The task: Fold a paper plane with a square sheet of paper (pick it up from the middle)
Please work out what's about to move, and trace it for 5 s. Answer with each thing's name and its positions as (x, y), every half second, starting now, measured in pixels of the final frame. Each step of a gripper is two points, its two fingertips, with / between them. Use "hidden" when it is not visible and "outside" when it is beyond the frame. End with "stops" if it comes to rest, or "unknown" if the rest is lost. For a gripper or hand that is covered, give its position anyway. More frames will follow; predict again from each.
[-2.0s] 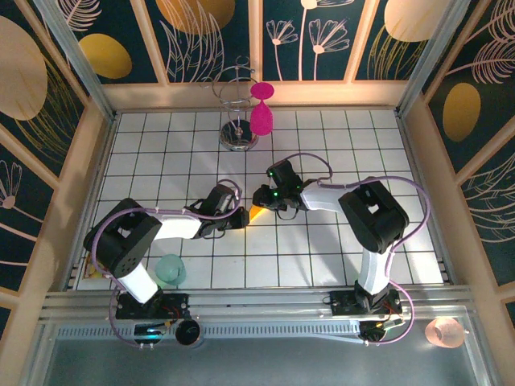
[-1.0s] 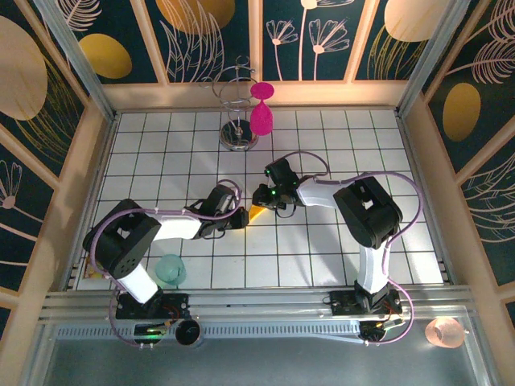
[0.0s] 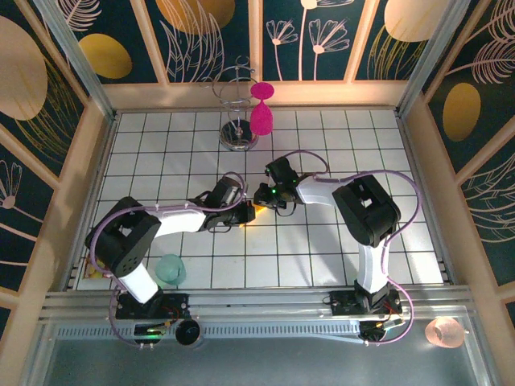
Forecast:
robot's left gripper: (253, 214)/(253, 214) (252, 217)/(252, 217) (249, 219)/(249, 219) (239, 229)/(239, 229) (248, 213)/(248, 213) (248, 217)/(248, 217) (248, 217)/(248, 217) (255, 204)/(255, 204) (256, 208)/(256, 208) stops
robot's right gripper: (256, 202)/(259, 203) (256, 202)/(259, 203) (256, 202)/(259, 203) (256, 202)/(259, 203) (255, 202)/(258, 203) (256, 200)/(259, 201) (267, 192)/(270, 192) (267, 193)/(270, 193) (268, 192)/(270, 192) (263, 190)/(264, 190) (263, 202)/(263, 202)

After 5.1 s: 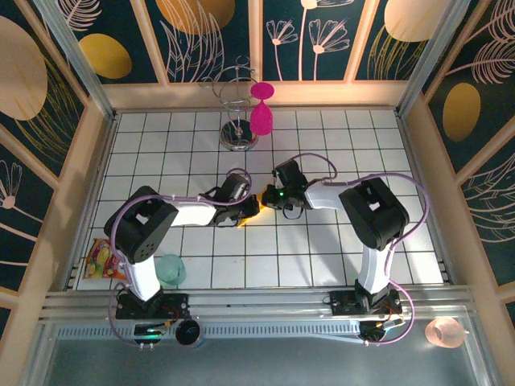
robot's left gripper: (256, 209)/(256, 209) (255, 209)/(255, 209) (255, 209)/(255, 209) (262, 206)/(262, 206) (266, 207)/(266, 207) (257, 217)/(257, 217) (240, 227)/(240, 227) (211, 192)/(232, 187) (191, 197)/(214, 188) (195, 200)/(217, 191) (197, 199)/(219, 191)
robot's right gripper: (264, 201)/(264, 201) (291, 186)/(291, 186) (271, 193)/(271, 193) (270, 196)/(270, 196) (270, 196)/(271, 196) (271, 196)/(271, 197) (269, 195)/(272, 196) (256, 181)/(274, 184) (251, 189)/(270, 192) (256, 194)/(273, 195) (259, 196)/(273, 198)

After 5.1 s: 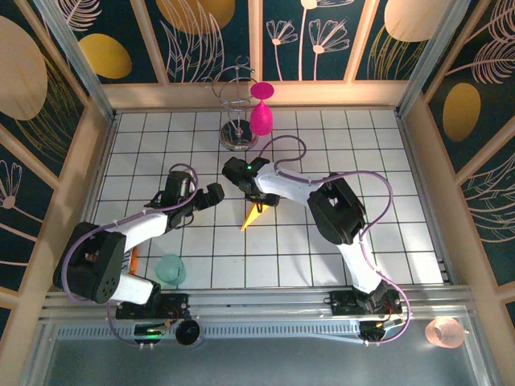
orange paper plane: (261, 205) (261, 205) (263, 207) (265, 209) (258, 204) (251, 198) (251, 201) (255, 204) (257, 201) (257, 193) (258, 200)
robot's left gripper: (197, 199)/(219, 191) (198, 201)/(220, 193) (199, 202)/(221, 194) (199, 202)/(221, 194) (193, 194)/(214, 184) (209, 189)/(222, 181) (230, 204)/(239, 197) (238, 201)/(243, 198) (243, 198)/(244, 197) (238, 190)/(238, 190) (235, 200)/(235, 200)
robot's right gripper: (260, 195)/(273, 198) (263, 195)/(271, 196) (267, 196)/(268, 196) (269, 200)/(269, 200) (258, 170)/(258, 170) (253, 187)/(253, 187) (260, 194)/(260, 194) (265, 196)/(265, 196) (265, 196)/(265, 196) (274, 189)/(274, 189) (278, 196)/(279, 196)

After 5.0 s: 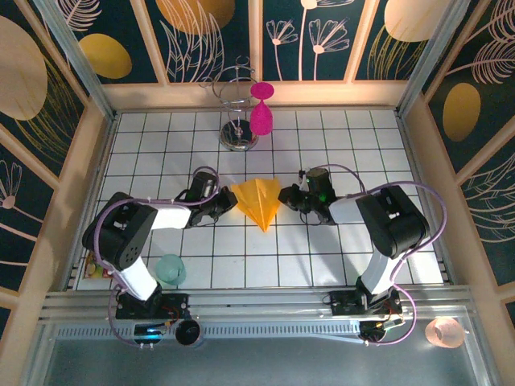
orange paper plane: (258, 200) (258, 202) (257, 203) (257, 203) (257, 203) (257, 203) (262, 200) (273, 192) (284, 184) (290, 175) (294, 167)
robot's left gripper: (235, 200)/(235, 200) (240, 198)/(240, 198) (240, 198)/(240, 198) (241, 198)/(241, 198) (242, 198)/(242, 198) (242, 198)/(242, 198) (242, 198)/(242, 197) (233, 195)/(240, 191) (210, 194)/(229, 183) (204, 194)/(226, 183) (206, 195)/(228, 184)
robot's right gripper: (278, 196)/(279, 196) (263, 193)/(271, 195) (257, 204)/(267, 205) (249, 210)/(262, 210) (248, 212)/(263, 212) (249, 210)/(262, 210) (254, 212)/(263, 212) (261, 211)/(263, 211) (275, 201)/(275, 201) (297, 167)/(297, 167) (293, 171)/(297, 171)

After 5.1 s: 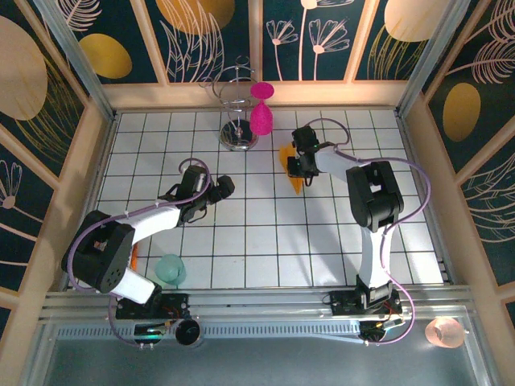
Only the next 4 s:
robot's left gripper: (206, 195)/(228, 184) (206, 196)/(228, 185) (207, 197)/(229, 186) (206, 194)/(228, 183) (176, 164)/(202, 152) (134, 184)/(162, 171) (130, 183)/(159, 174) (137, 176)/(165, 171) (136, 175)/(165, 170)
robot's right gripper: (292, 172)/(297, 172) (291, 173)/(299, 173) (288, 171)/(299, 171) (289, 169)/(298, 170) (307, 136)/(326, 140) (371, 165)/(398, 180) (364, 172)/(391, 183) (353, 172)/(380, 178) (353, 170)/(380, 176)

